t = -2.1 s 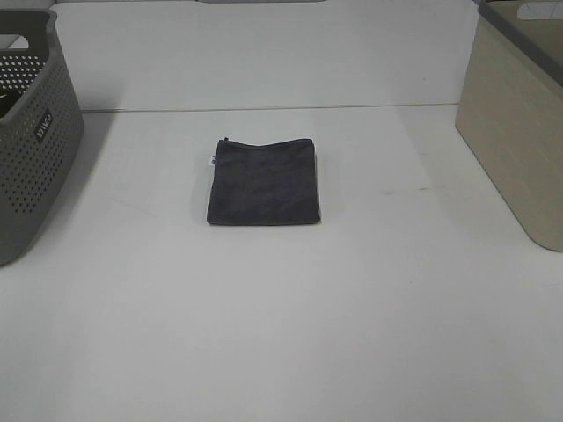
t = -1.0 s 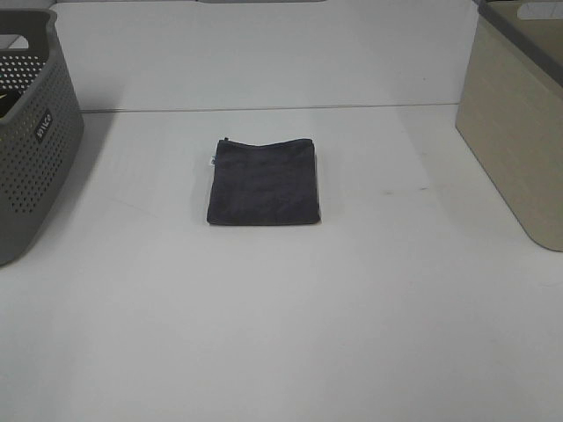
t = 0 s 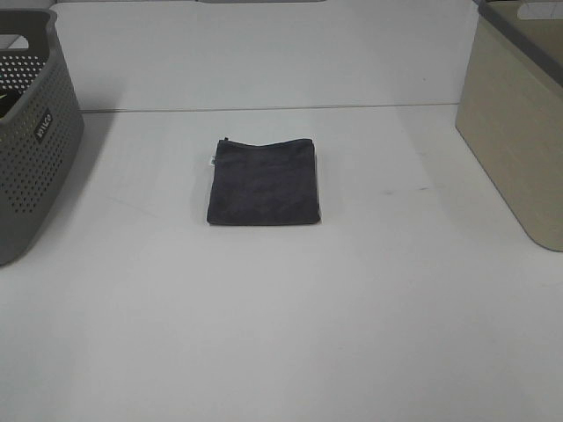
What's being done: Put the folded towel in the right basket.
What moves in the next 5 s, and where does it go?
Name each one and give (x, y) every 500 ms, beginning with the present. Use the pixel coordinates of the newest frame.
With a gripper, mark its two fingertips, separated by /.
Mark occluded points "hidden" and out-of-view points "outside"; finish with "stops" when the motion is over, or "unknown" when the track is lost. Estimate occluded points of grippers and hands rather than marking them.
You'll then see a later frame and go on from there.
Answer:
black robot gripper: outside outside outside outside outside outside outside outside (347, 109)/(395, 113) (314, 154)/(356, 165) (300, 164)/(337, 177)

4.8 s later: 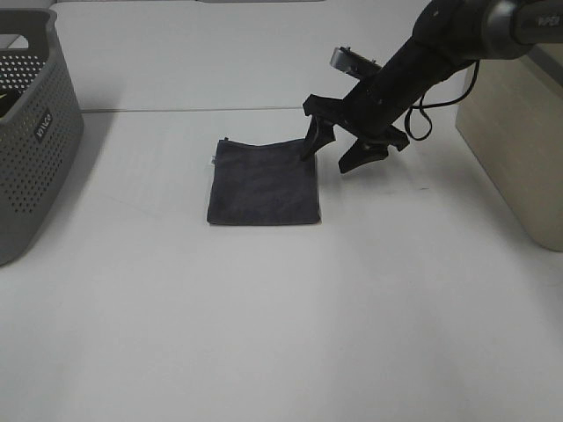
folded dark grey towel: (265, 183) (265, 183) (268, 180) (297, 155) (398, 69) (509, 10) (545, 26) hidden hidden hidden hidden
black robot gripper: (304, 159)/(342, 171) (295, 172)/(329, 184) (299, 178)/(317, 177) (316, 134)/(321, 136) outside outside outside outside outside outside outside

